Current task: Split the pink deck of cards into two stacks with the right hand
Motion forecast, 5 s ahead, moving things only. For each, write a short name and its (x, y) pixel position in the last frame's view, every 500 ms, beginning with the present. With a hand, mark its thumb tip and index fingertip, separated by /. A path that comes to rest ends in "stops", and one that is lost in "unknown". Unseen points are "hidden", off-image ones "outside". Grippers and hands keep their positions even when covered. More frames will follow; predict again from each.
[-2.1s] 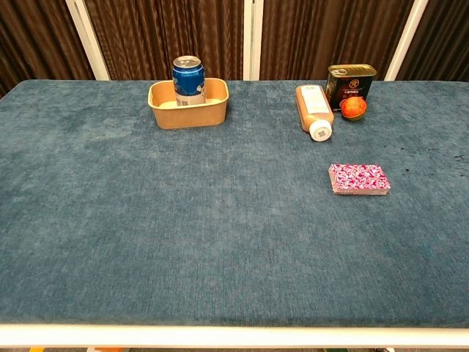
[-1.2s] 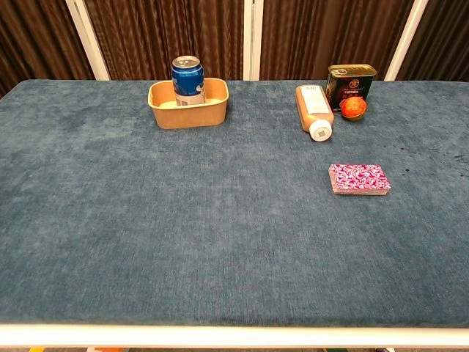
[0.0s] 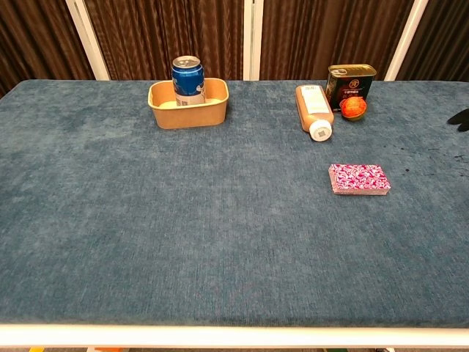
pink patterned card stack: (359, 177) (359, 177) (359, 177) (359, 177) (359, 177) (359, 177) (359, 177) (359, 176) (360, 174) (338, 169) (285, 183)
right robot hand: (468, 185)/(448, 122) (423, 192)/(388, 135) (388, 195)/(358, 146) (369, 198)/(344, 155) (367, 197)/(345, 160) (365, 197)/(346, 164) (364, 194)/(346, 164) (365, 193)/(347, 163) (366, 190)/(348, 160) (345, 186)/(326, 155) (297, 200)/(273, 169)

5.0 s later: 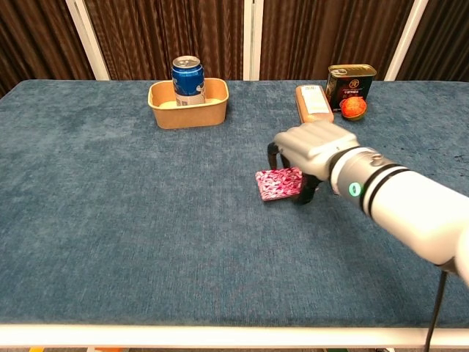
pink patterned card stack: hidden hidden (358, 180) (358, 180) (358, 180) (358, 180) (358, 180) (359, 179) (358, 173) (351, 191) (351, 217)
right robot hand: (297, 200)/(273, 169) (292, 203)/(266, 166) (322, 194)/(290, 146) (360, 192)/(331, 146) (361, 198)/(337, 158) (359, 198)/(339, 164) (358, 196)/(341, 166) (358, 195)/(341, 166) (357, 189)/(339, 159) (356, 210)/(332, 177) (359, 238)/(331, 203)

